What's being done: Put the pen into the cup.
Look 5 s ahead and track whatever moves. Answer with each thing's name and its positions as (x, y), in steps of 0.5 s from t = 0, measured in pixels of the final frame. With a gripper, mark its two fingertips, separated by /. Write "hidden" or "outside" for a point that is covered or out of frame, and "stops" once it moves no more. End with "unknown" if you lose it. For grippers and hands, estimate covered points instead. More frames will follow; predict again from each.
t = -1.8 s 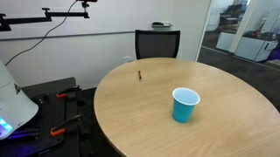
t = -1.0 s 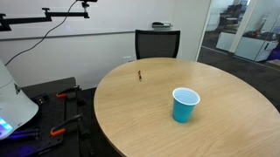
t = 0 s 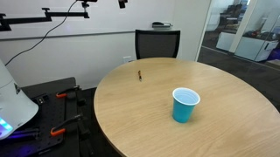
gripper: (124, 7)/(125, 2) (127, 24)/(130, 18) (128, 23)/(131, 16) (125, 33)/(132, 25) (122, 49)/(131, 41) (129, 61)/(138, 55) (134, 67)/(143, 62) (136, 70)/(145, 65) (136, 71)/(146, 66) (134, 72)/(145, 69) (132, 75)/(144, 72)

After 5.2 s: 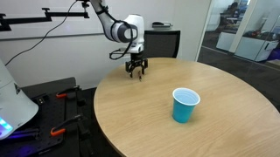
orange and black pen: (140, 76) (140, 75) (140, 74) (142, 70) (148, 60) (153, 52) (158, 52) (167, 46) (173, 43) (176, 50) (180, 58)
gripper: (132, 77)/(143, 74) (135, 78)/(139, 77) (137, 78)/(138, 77) (141, 71)/(143, 70) (148, 61)/(150, 61) (152, 54)/(155, 53) (156, 54)/(158, 53) (170, 42)/(173, 41) (169, 42)/(173, 41) (174, 56)/(178, 55) (179, 58)/(184, 57)

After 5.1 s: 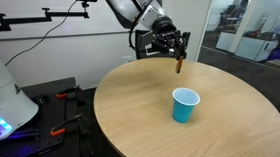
orange and black pen: (181, 60) (185, 65) (183, 74) (185, 80) (192, 83) (193, 89) (192, 97) (190, 106) stops
gripper: (179, 59)/(184, 58) (183, 65)/(188, 64) (181, 75)/(185, 74) (183, 81)/(187, 80) (192, 84)/(195, 83) (193, 91)/(196, 90) (190, 95)/(193, 94) (184, 94)/(199, 91) (182, 88)/(202, 84) (180, 74)/(202, 67) (187, 45)/(212, 35)

